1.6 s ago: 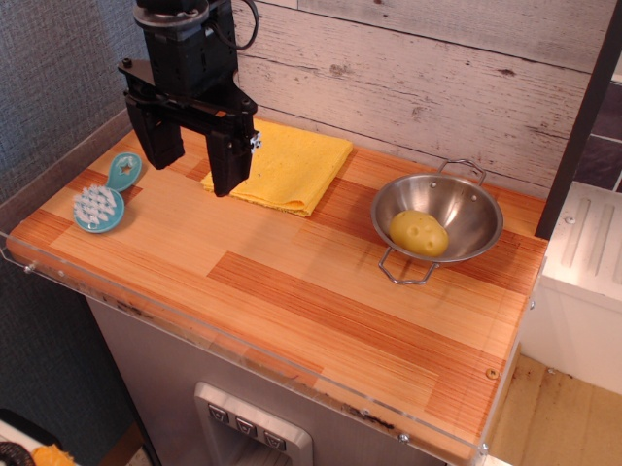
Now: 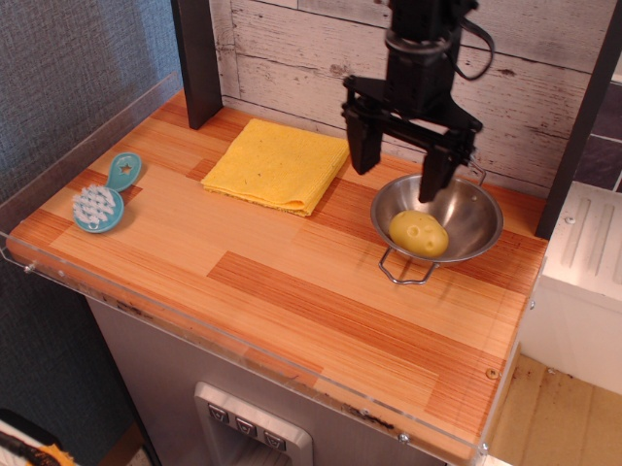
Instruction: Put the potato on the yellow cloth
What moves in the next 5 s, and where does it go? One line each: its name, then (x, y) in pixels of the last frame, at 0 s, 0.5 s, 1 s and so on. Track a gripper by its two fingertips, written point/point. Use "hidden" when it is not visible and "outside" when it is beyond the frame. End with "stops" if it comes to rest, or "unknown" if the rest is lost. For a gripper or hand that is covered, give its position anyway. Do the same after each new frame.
yellow potato: (419, 234) (418, 234) (427, 239) (423, 236) (359, 161) (299, 119) (272, 118) (271, 124) (263, 137) (259, 165) (259, 166)
black robot gripper: (364, 171)/(427, 199) (398, 206)/(457, 239) (396, 230)/(454, 265) (388, 237)/(445, 266) (329, 164)/(384, 190) (272, 124)/(324, 148) (245, 124)/(294, 146) (244, 130)/(293, 151) (234, 127)/(285, 149) (231, 132)/(286, 156) (244, 157)/(303, 185)

